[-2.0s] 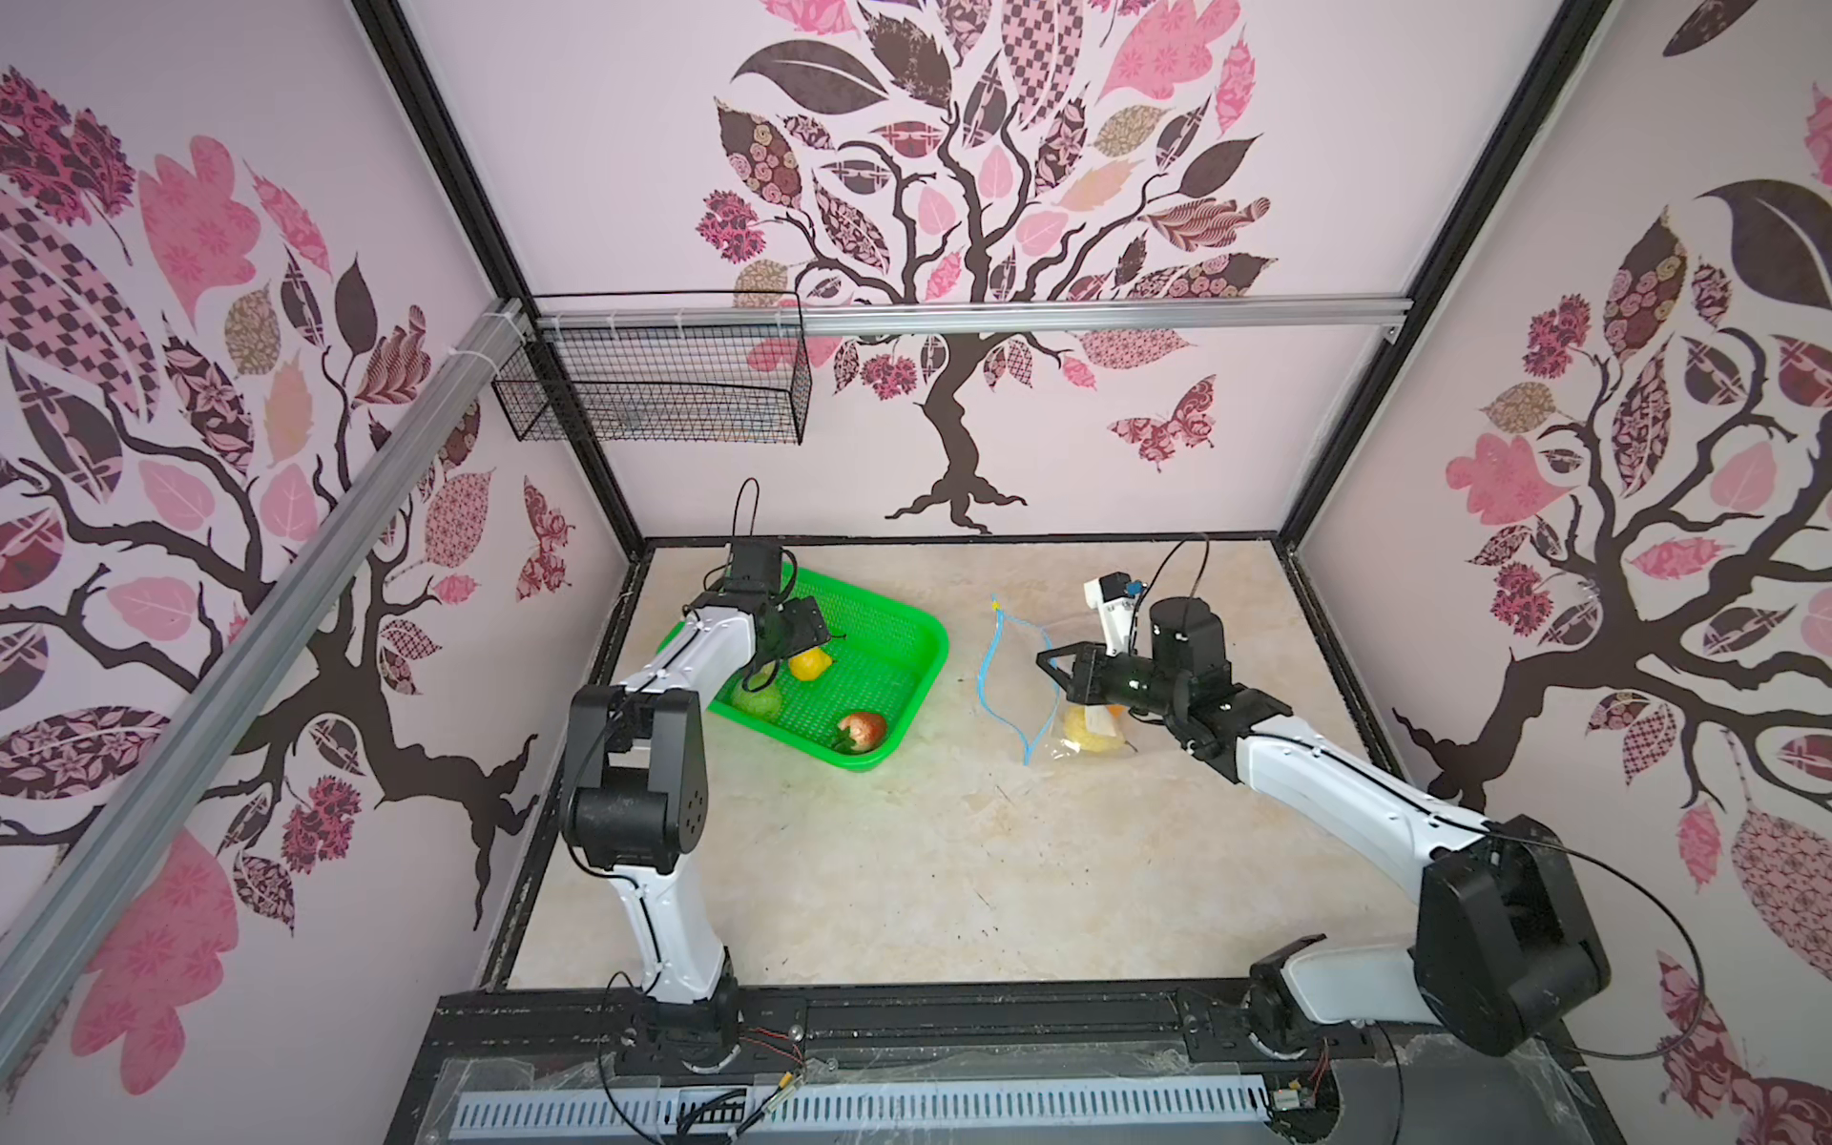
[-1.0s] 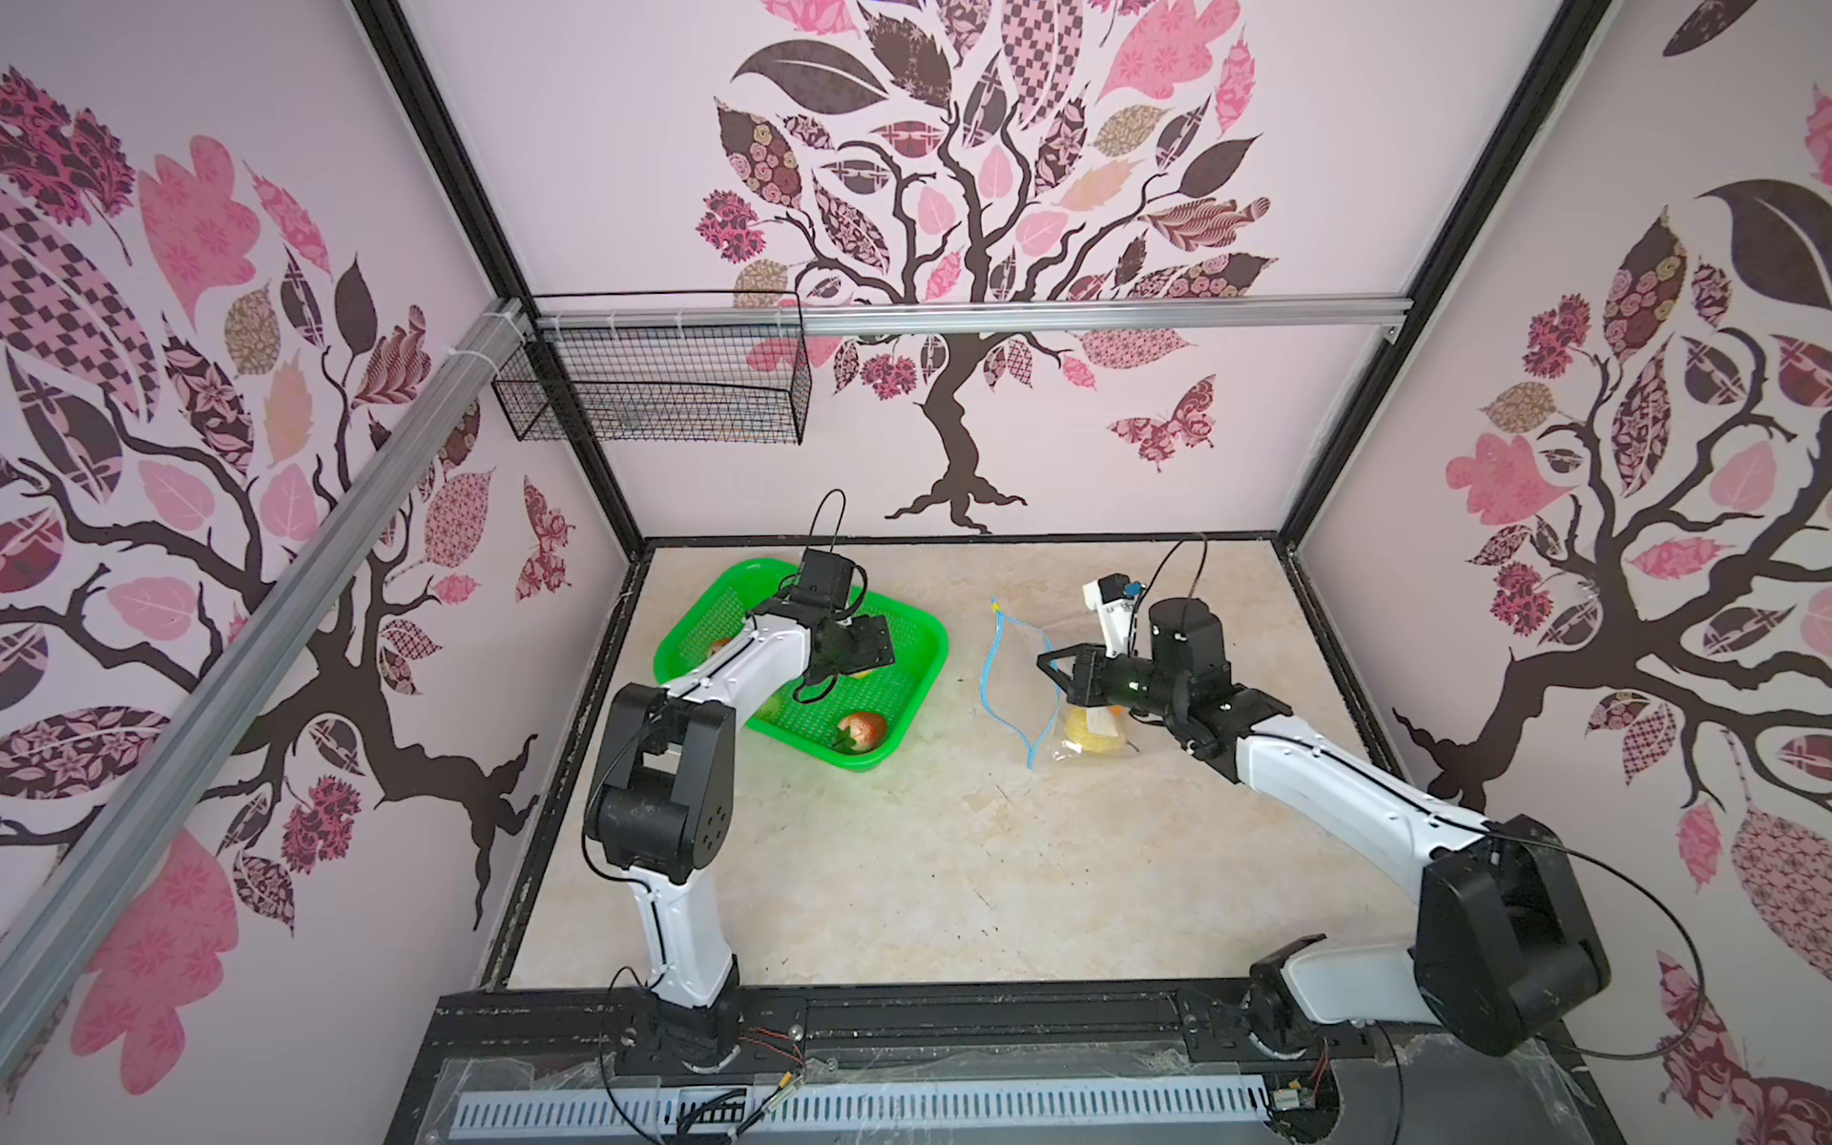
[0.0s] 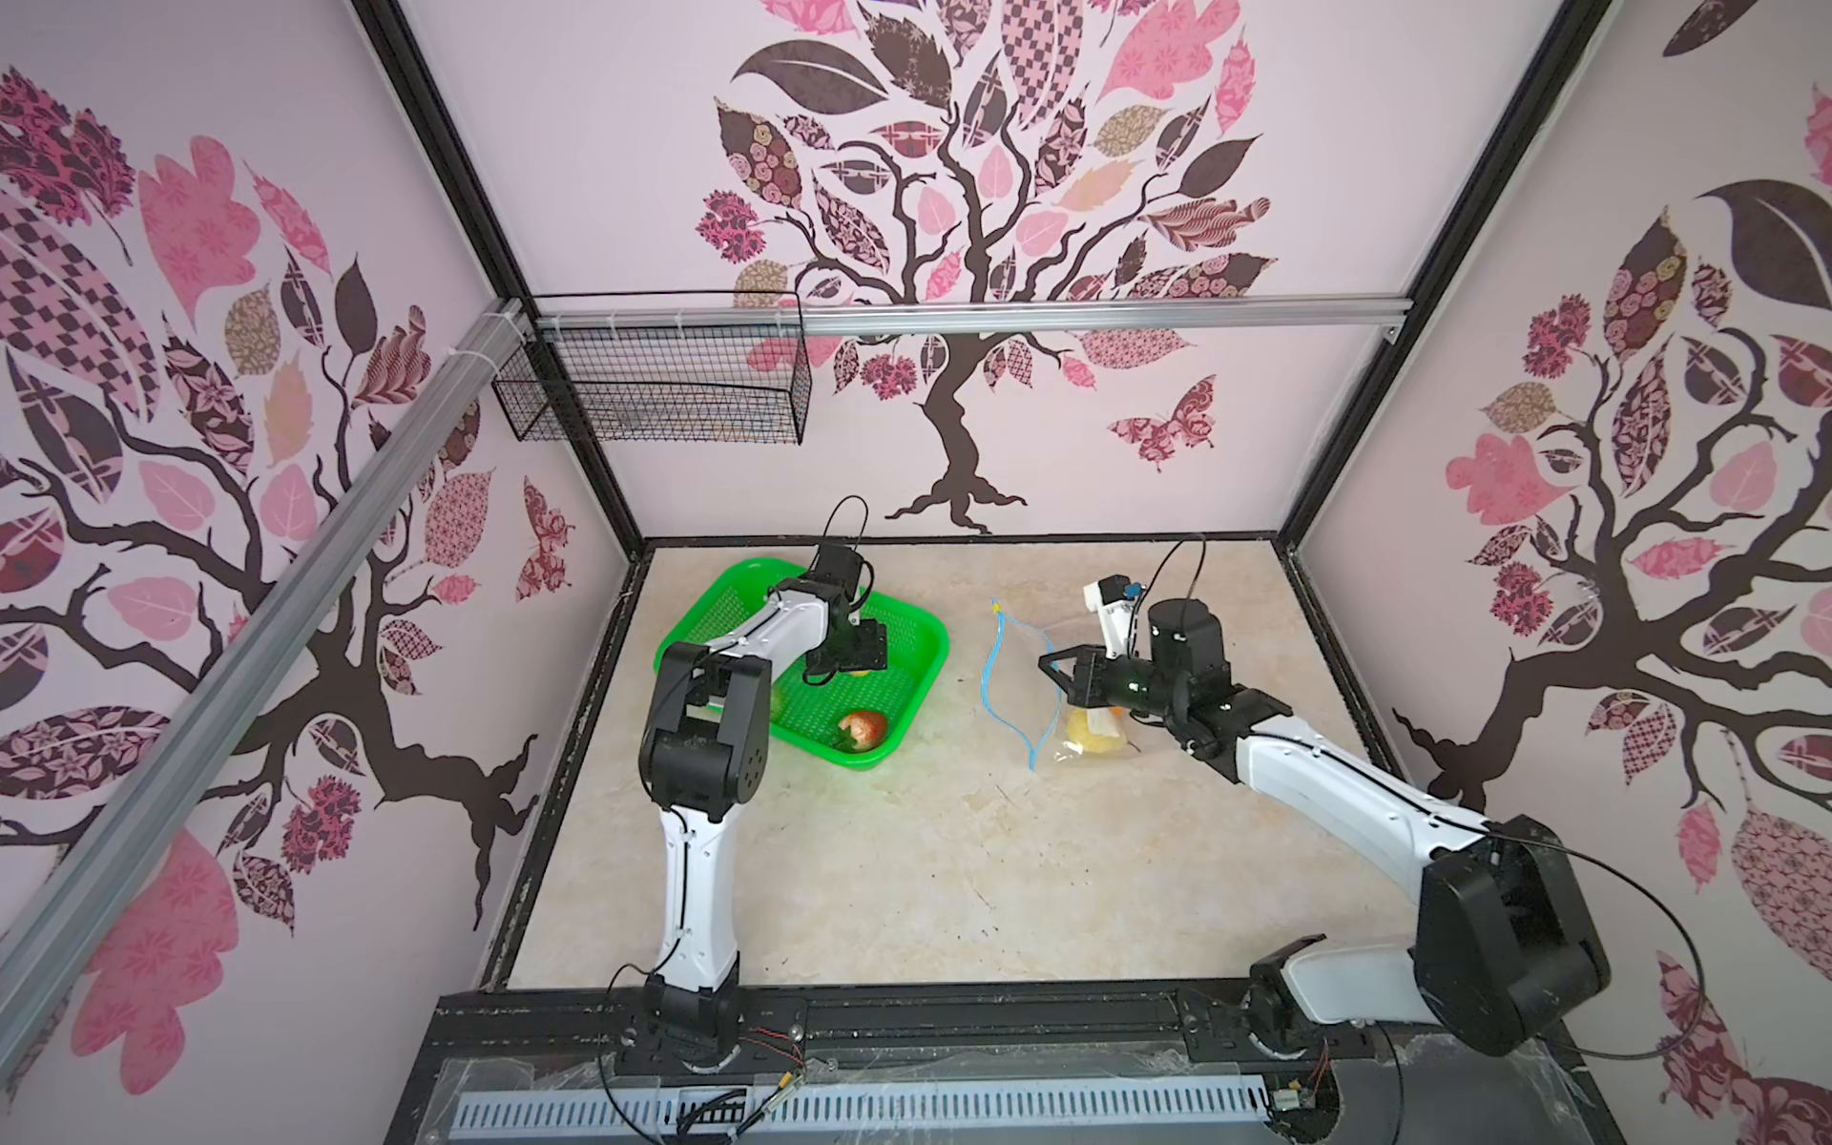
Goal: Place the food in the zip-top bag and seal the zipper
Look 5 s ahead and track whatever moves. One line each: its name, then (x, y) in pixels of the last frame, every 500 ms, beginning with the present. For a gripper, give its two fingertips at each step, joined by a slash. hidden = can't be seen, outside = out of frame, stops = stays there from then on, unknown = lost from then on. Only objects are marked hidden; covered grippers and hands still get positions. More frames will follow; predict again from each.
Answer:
orange-yellow fruit: hidden hidden (925, 635) (961, 654) (1007, 677) (1032, 698) (1044, 713) stops
robot's left gripper: (837, 663)/(880, 660) (843, 643)/(874, 641) (883, 628)/(915, 626) (982, 659)/(1013, 664) (995, 692)/(1027, 695) (992, 692)/(1031, 693) (998, 691)/(1045, 691) (939, 636)/(987, 631) (772, 599)/(821, 581) (725, 612)/(780, 601) (737, 632)/(791, 623)

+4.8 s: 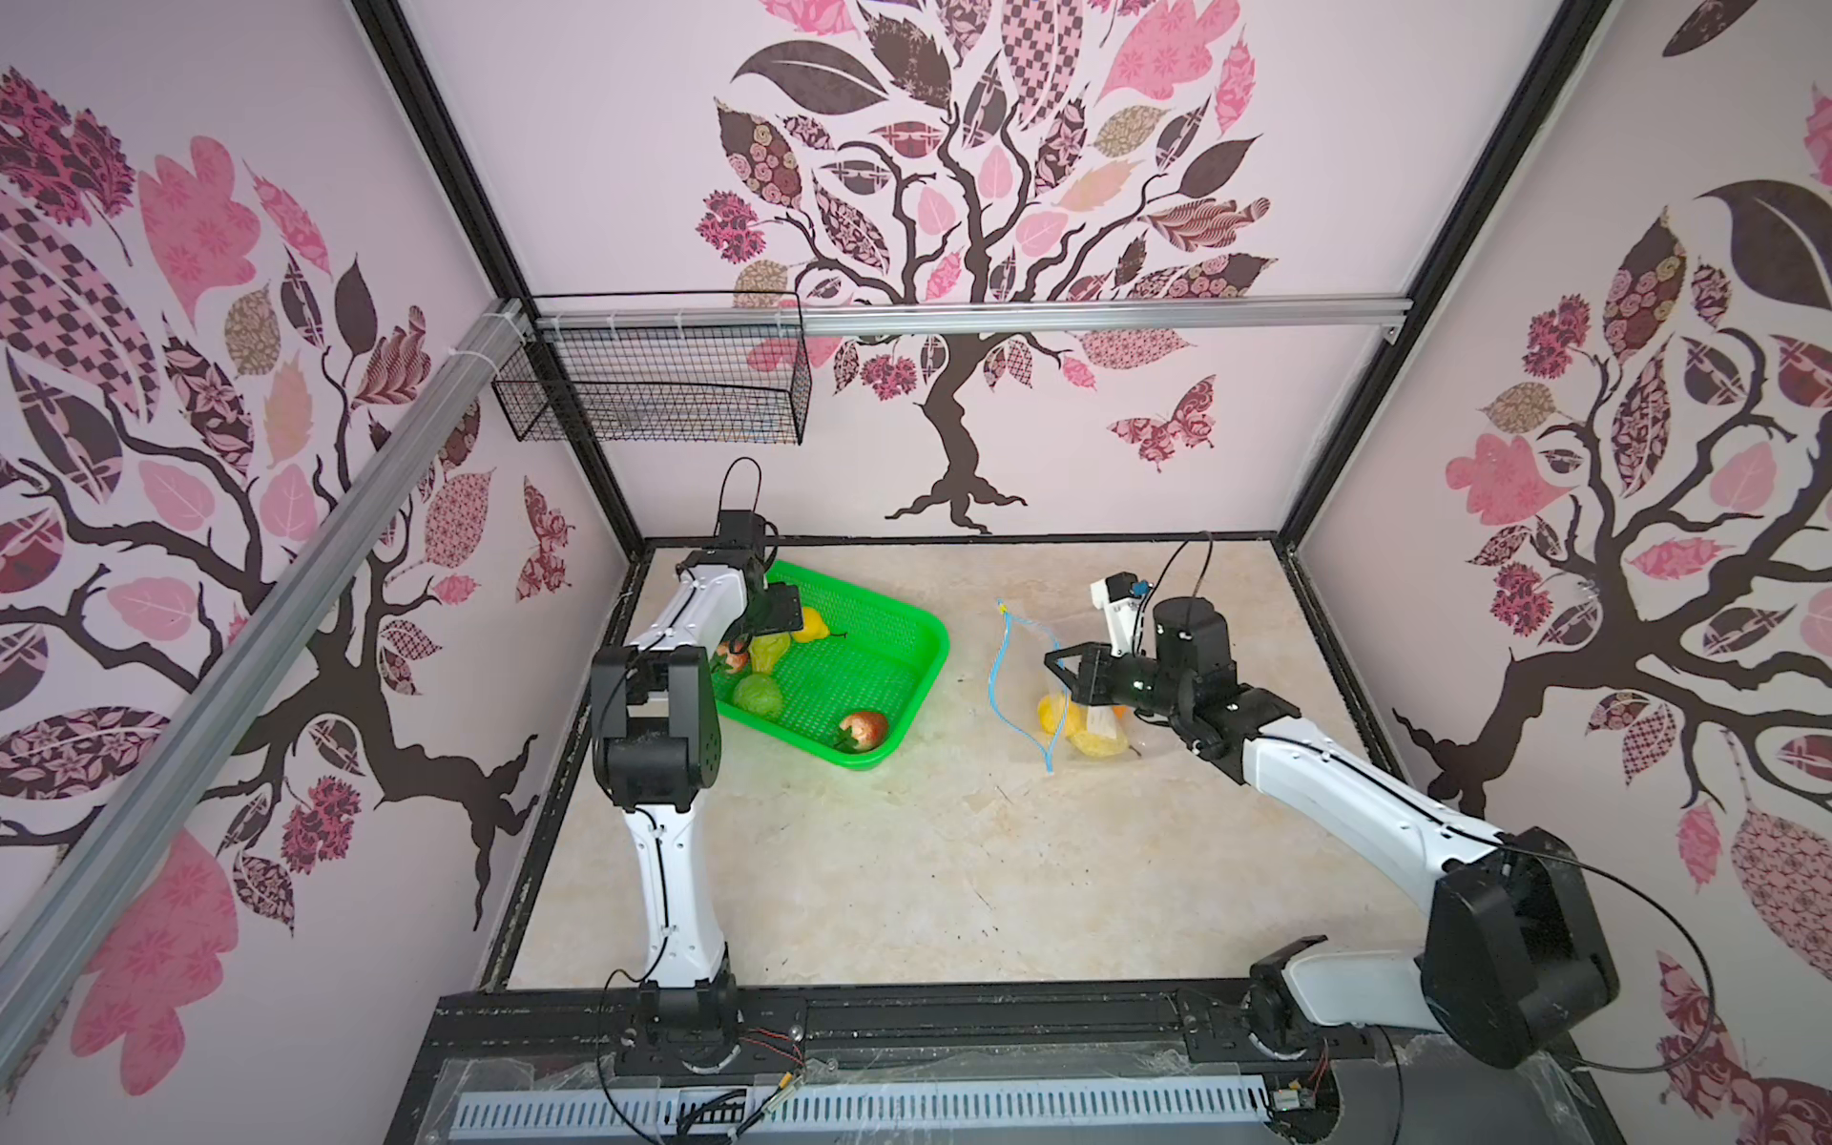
yellow-green pear: (767, 647) hidden hidden hidden hidden hidden hidden (1022, 657) (1028, 690) (1033, 715) (1033, 710)
robot's left gripper: (734, 628)/(788, 619) (740, 637)/(792, 629) (748, 646)/(799, 639) (769, 639)/(804, 637) (777, 616)/(815, 613) (876, 650)/(911, 641) (983, 647)/(1015, 640) (1015, 669)/(1044, 658) (1005, 695)/(1035, 680) (1012, 701)/(1056, 685) (956, 677)/(1002, 665)

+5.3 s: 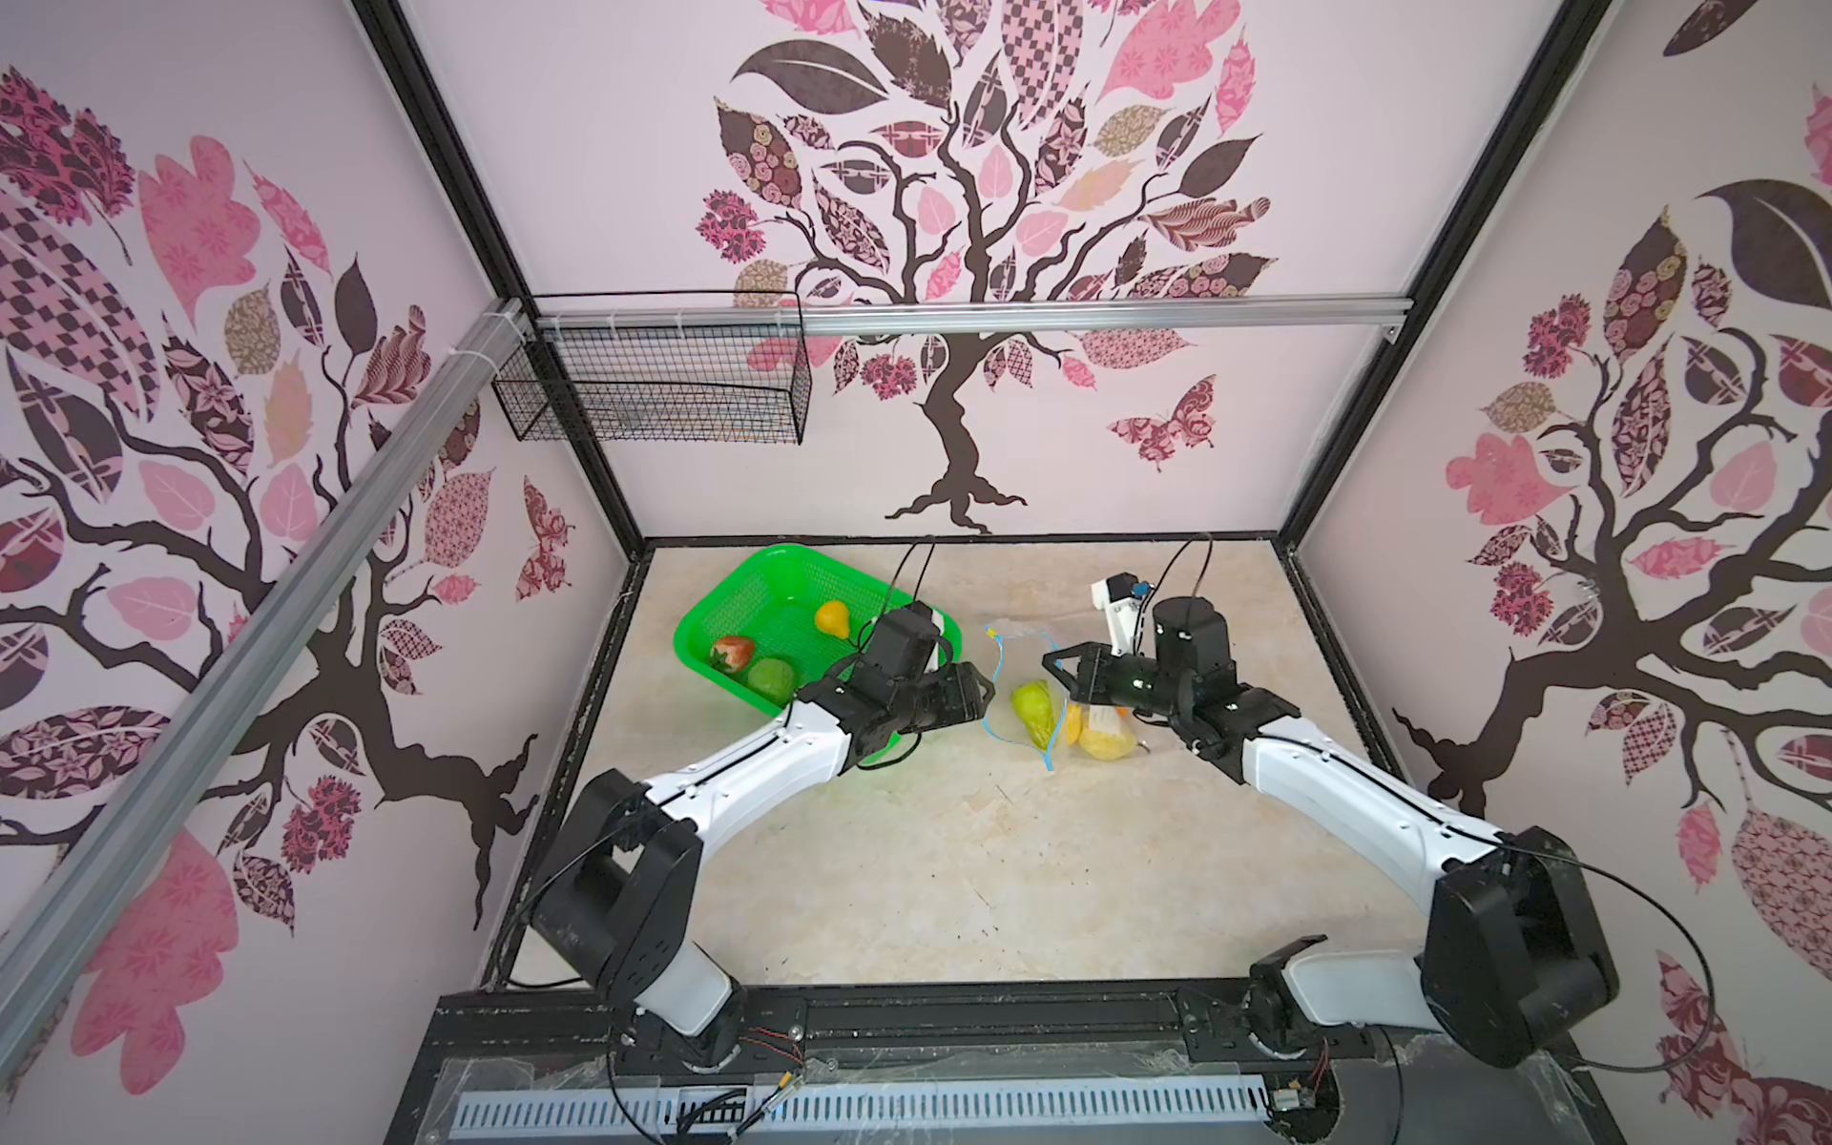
clear zip-top bag with blue zipper: (1065, 693) (1068, 693) (1042, 647) (1073, 665) (1103, 684) (1127, 698) stops
orange-yellow fruit: (1073, 721) (1076, 721) (1013, 678) (1075, 707) (1136, 736) (1185, 759) stops
yellow-green pear: (1033, 710) (1036, 713) (1030, 638) (1088, 673) (1145, 708) (1191, 736) stops
red and cream fruit: hidden hidden (867, 724) (867, 724) (867, 724) (867, 724) (867, 724) (867, 731) (865, 759) hidden (825, 758)
small yellow pear: (833, 618) (833, 618) (833, 618) (833, 618) (833, 618) (833, 618) hidden (838, 622) (860, 638) (861, 644) (847, 633)
pale yellow potato-like food: (1105, 733) (1108, 733) (1030, 710) (1074, 724) (1118, 739) (1153, 750) stops
robot's left gripper: (957, 700)/(992, 692) (996, 717)/(997, 717) (1009, 624)/(1011, 624) (1035, 561)/(1036, 561) (1071, 629)/(1071, 629) (966, 673)/(1021, 658) (890, 655)/(950, 645) (946, 684)/(1002, 692) (908, 761)/(967, 770) (827, 789)/(893, 792) (810, 732)/(879, 730)
robot's right gripper: (1044, 660)/(1045, 660) (1045, 660)/(1046, 660) (1086, 609)/(1088, 609) (1170, 557)/(1171, 557) (1161, 581)/(1163, 581) (1100, 622)/(1101, 621) stops

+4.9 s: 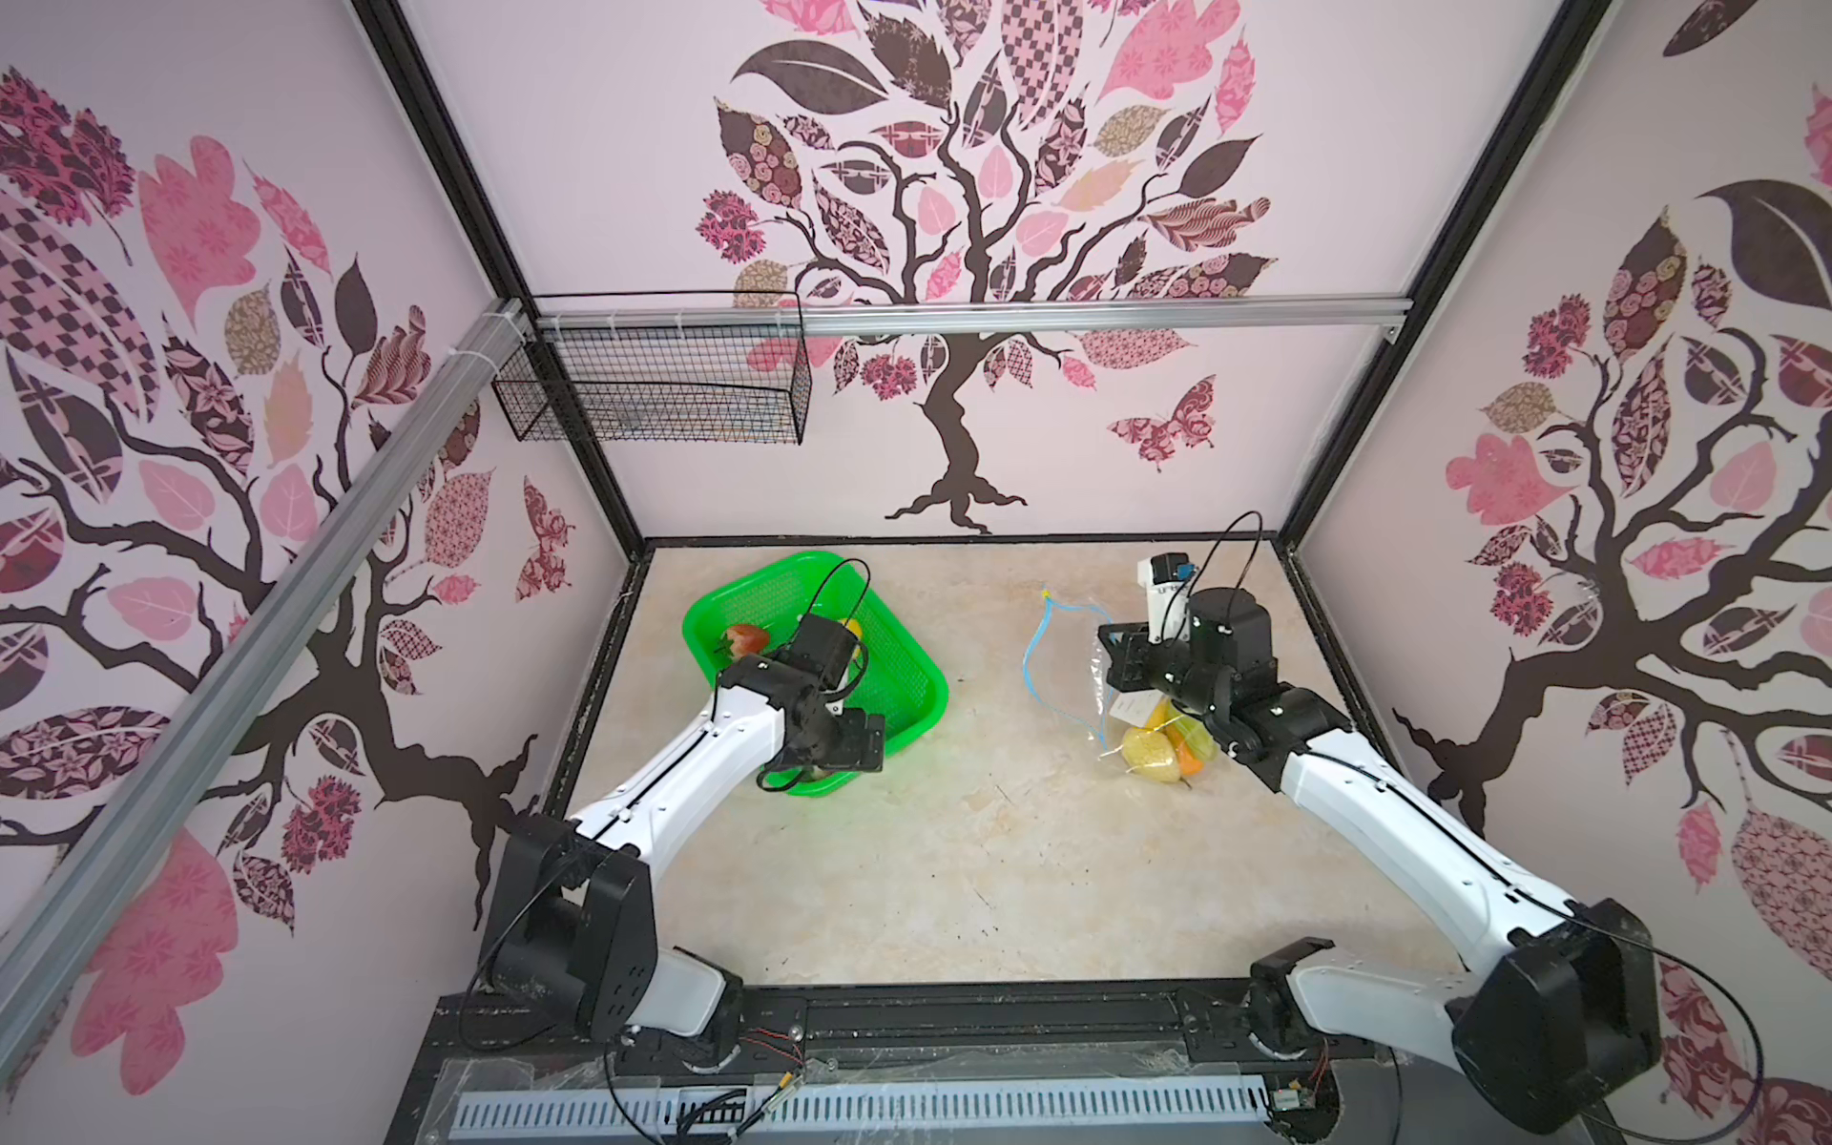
red and cream fruit: (824, 759) (830, 757) (832, 758) (833, 762) (840, 763) (849, 764) (870, 757) (889, 744) (886, 747) (872, 756) (869, 760)
robot's left gripper: (806, 757)/(876, 757) (804, 718)/(871, 704) (795, 753)/(861, 744) (815, 755)/(879, 747) (824, 728)/(889, 723) (810, 765)/(878, 757) (847, 759)/(909, 743) (861, 706)/(923, 698) (833, 719)/(899, 720) (794, 727)/(861, 733) (835, 727)/(900, 740)

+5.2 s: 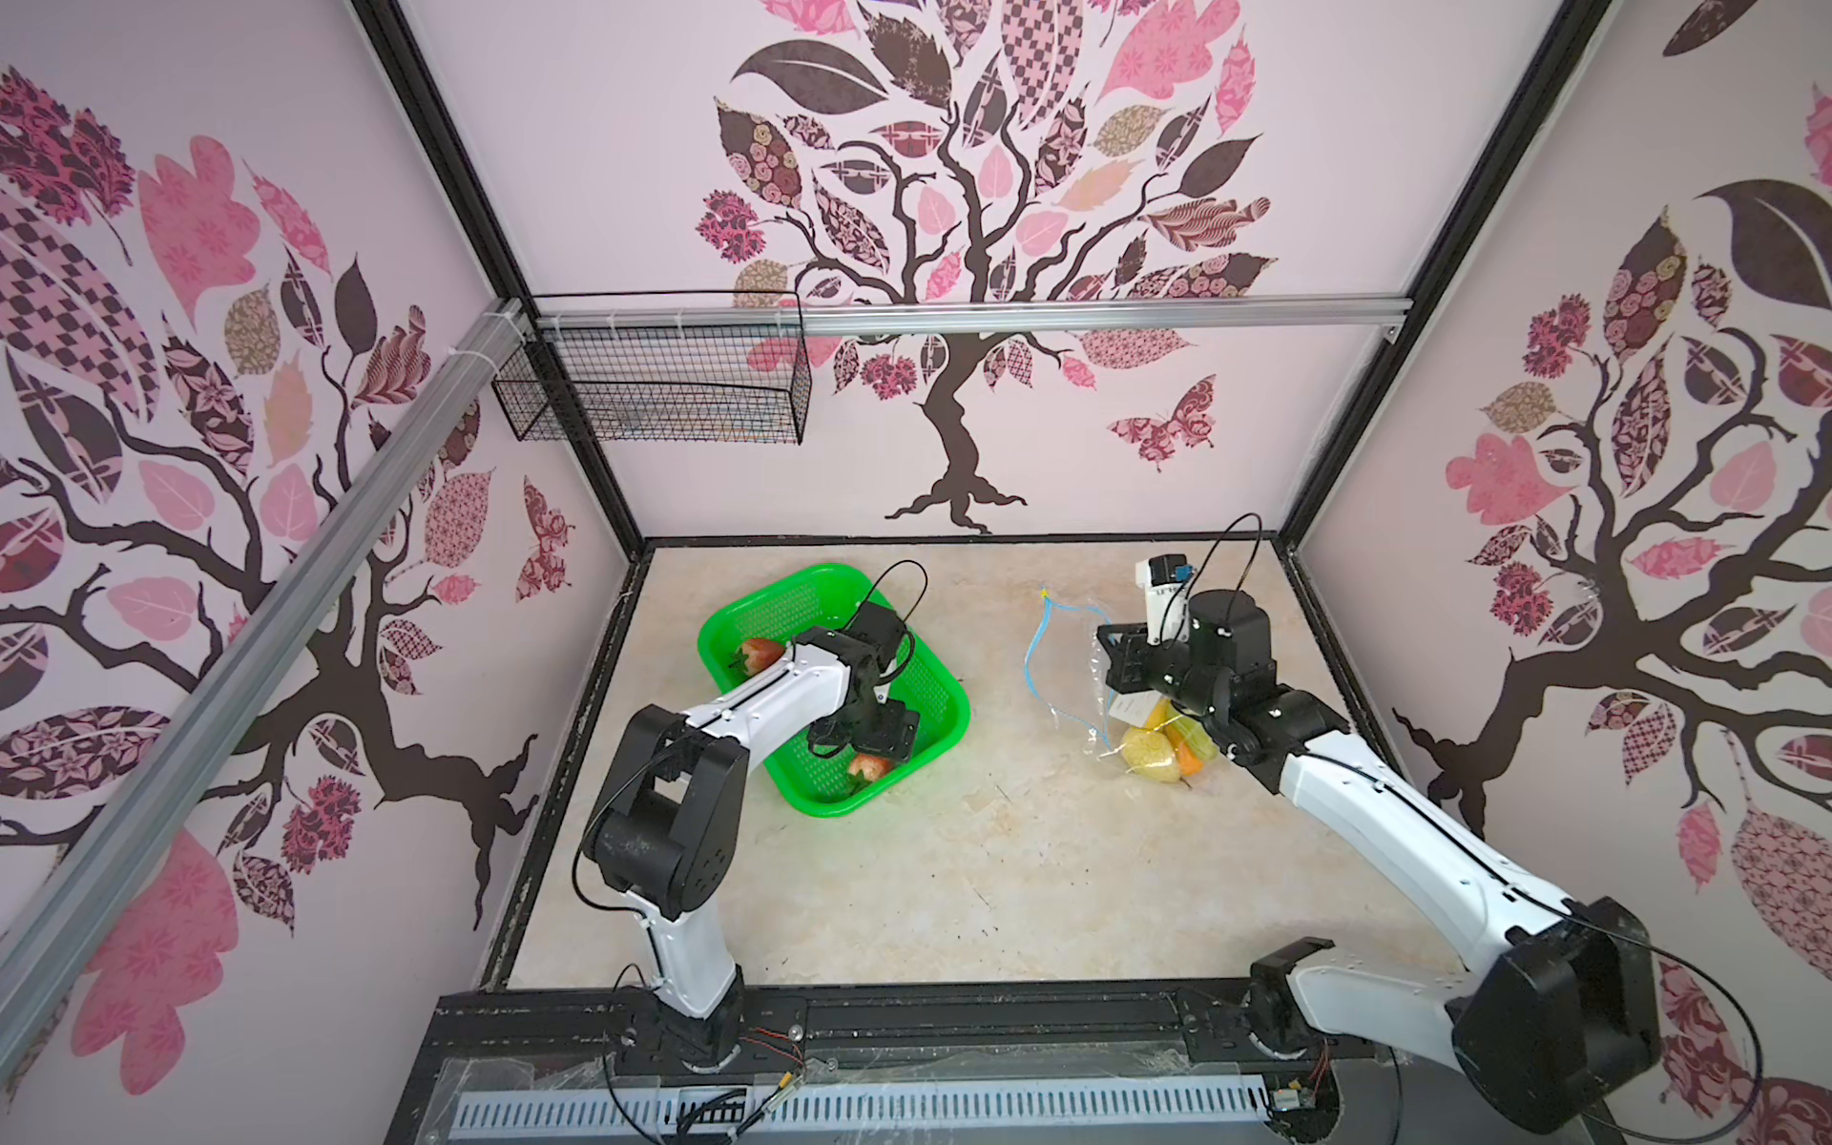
red and cream fruit: (870, 761) (871, 766) (867, 771) (861, 773) (859, 773) (860, 776) (860, 783) (853, 789) (855, 770) (906, 684) (1005, 630)
robot's left gripper: (843, 741)/(903, 754) (850, 752)/(901, 764) (844, 757)/(894, 768) (851, 761)/(886, 768) (856, 725)/(893, 731) (822, 740)/(889, 750) (826, 786)/(887, 794) (839, 793)/(876, 798) (842, 772)/(878, 777) (871, 680)/(908, 681) (1005, 614)/(1039, 612)

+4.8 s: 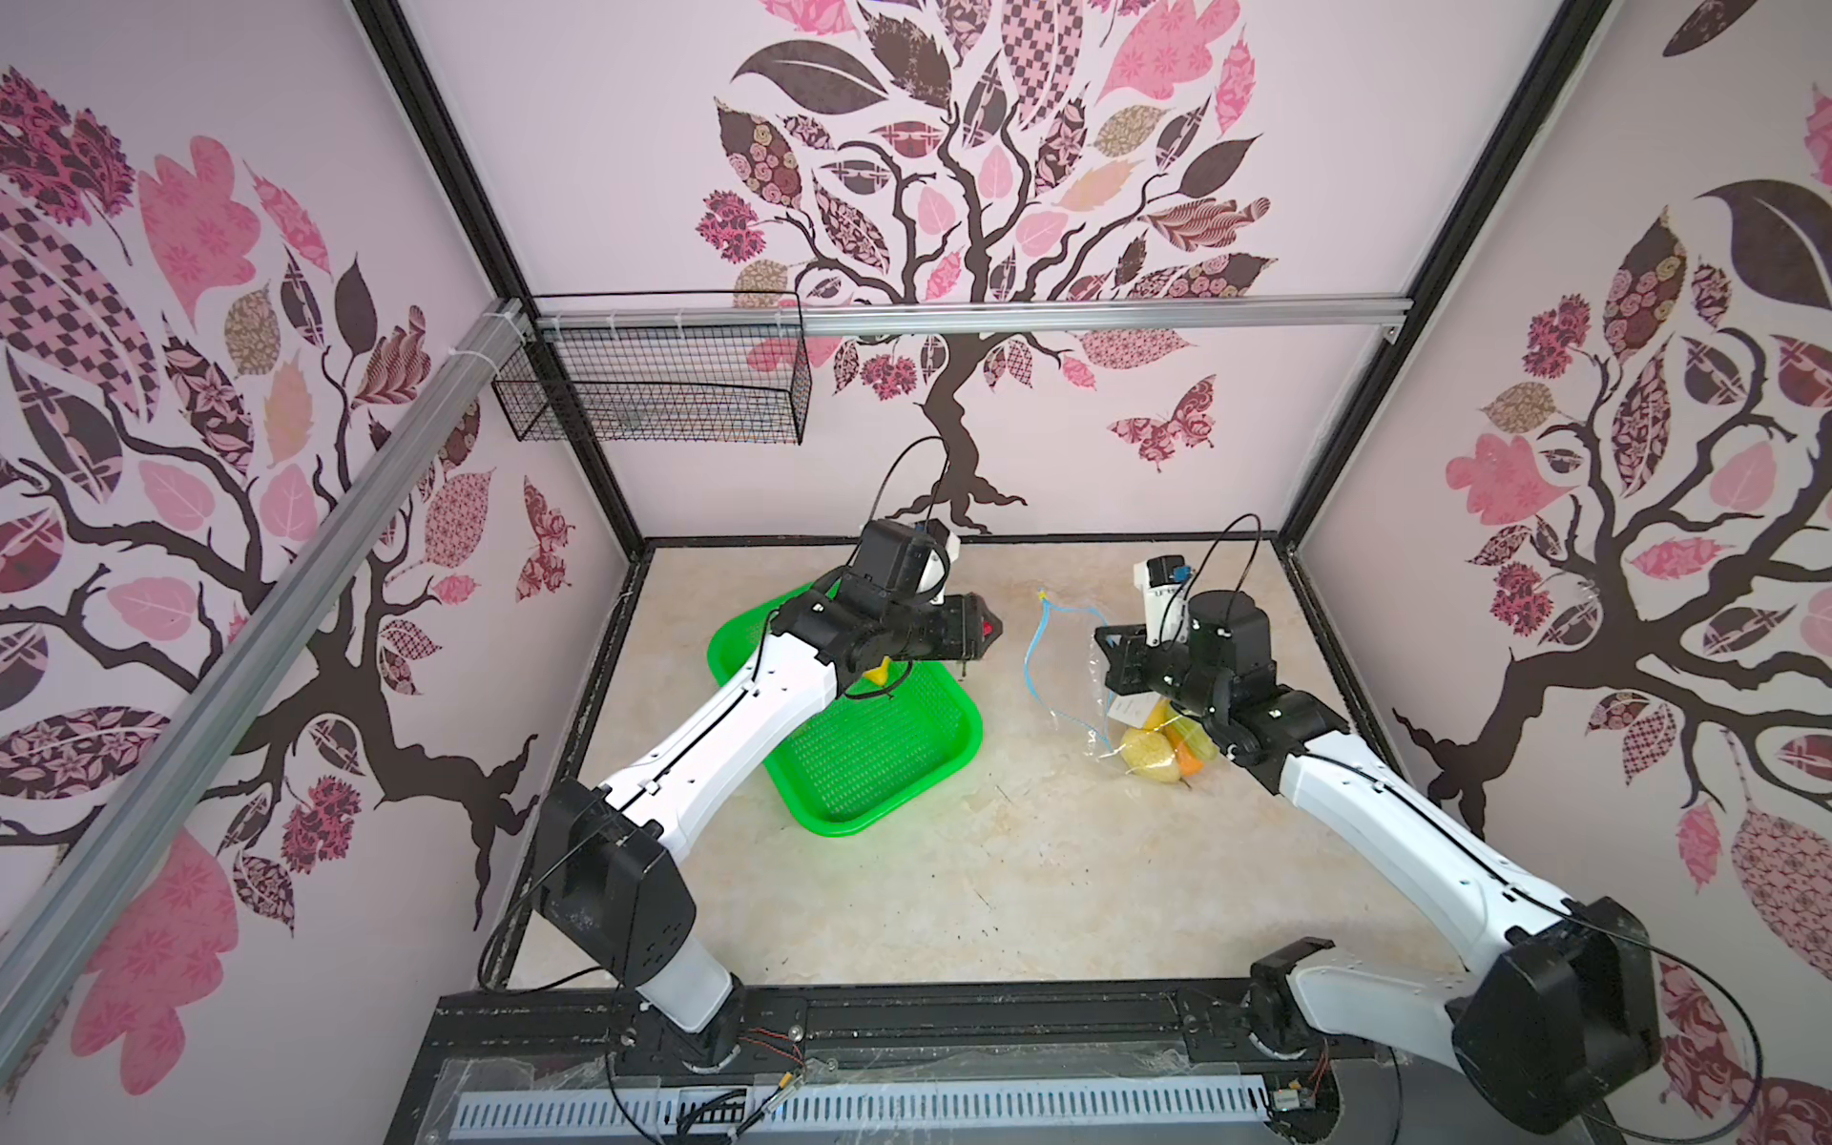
red and cream fruit: (979, 627) (1056, 635) hidden (1105, 727) stops
robot's left gripper: (962, 631)/(998, 630) (1042, 638)/(1075, 635) (1041, 677)/(1075, 676) (1018, 687)/(1083, 687) (988, 645)/(1057, 648) (862, 622)/(932, 612) (810, 652)/(873, 646) (823, 643)/(881, 638) (817, 649)/(870, 639) (828, 664)/(881, 653) (832, 678)/(882, 667)

